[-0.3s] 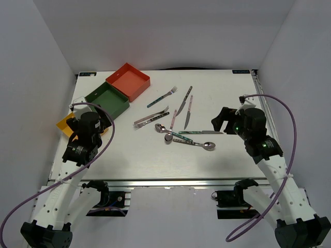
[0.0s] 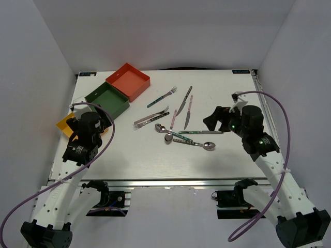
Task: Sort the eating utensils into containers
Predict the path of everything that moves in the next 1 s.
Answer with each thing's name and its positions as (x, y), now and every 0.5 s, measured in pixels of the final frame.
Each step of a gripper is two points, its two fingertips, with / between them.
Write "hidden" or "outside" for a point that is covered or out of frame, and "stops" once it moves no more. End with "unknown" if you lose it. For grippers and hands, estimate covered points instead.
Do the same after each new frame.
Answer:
robot's right gripper: (203, 120)/(217, 119) (180, 137)/(187, 131) (181, 145)/(185, 140)

